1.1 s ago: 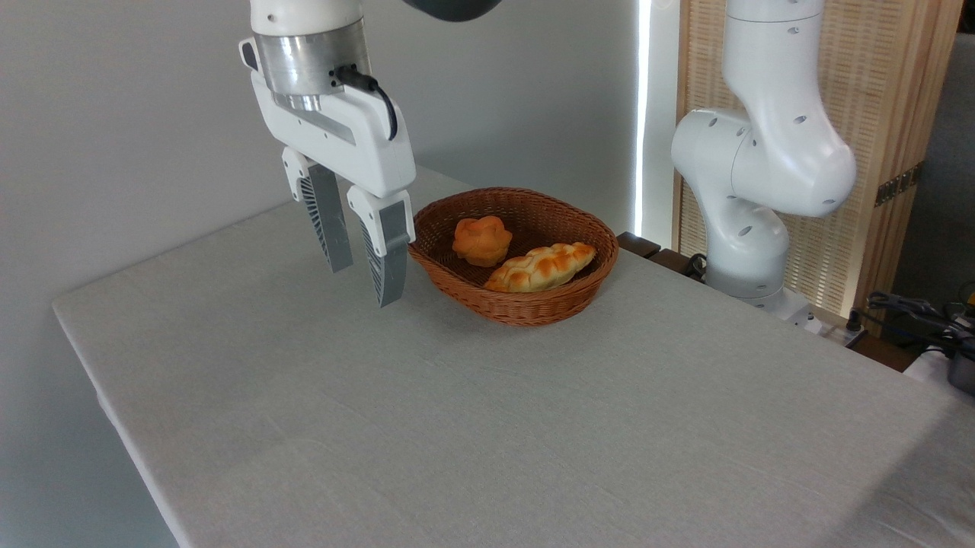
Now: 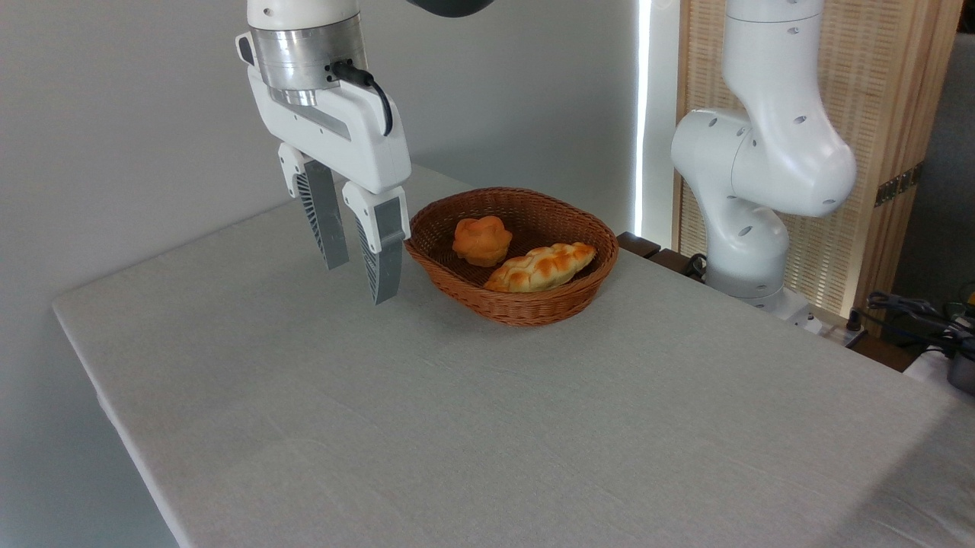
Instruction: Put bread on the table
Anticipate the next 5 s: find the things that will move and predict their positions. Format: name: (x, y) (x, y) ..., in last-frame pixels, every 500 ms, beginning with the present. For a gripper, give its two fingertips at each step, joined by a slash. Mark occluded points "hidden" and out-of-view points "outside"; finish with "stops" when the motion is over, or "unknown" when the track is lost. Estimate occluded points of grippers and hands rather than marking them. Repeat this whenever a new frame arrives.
robot gripper: (384, 298)/(338, 265) (375, 284)/(334, 249) (384, 247)/(353, 211) (426, 225)/(403, 190) (469, 243)/(451, 210) (482, 244)/(469, 214) (479, 249)/(468, 220) (481, 259)/(471, 230) (481, 257)/(473, 235) (478, 254)/(472, 236) (474, 234)/(468, 217)

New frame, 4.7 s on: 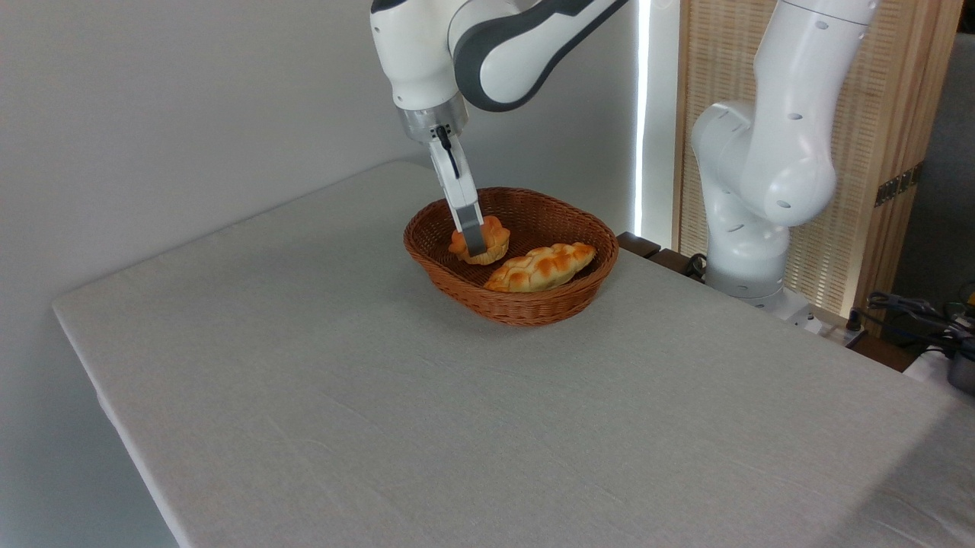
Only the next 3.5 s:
round flower-shaped bread bun: (478, 239) (477, 216) (408, 247) (349, 280) (333, 316) (338, 330) stops
robot gripper: (477, 253)/(471, 234) (472, 221)/(466, 205) (406, 251)/(398, 235) (349, 284)/(340, 267) (331, 319)/(320, 298) (330, 325)/(311, 293) (347, 306)/(321, 271) (380, 295)/(343, 257)

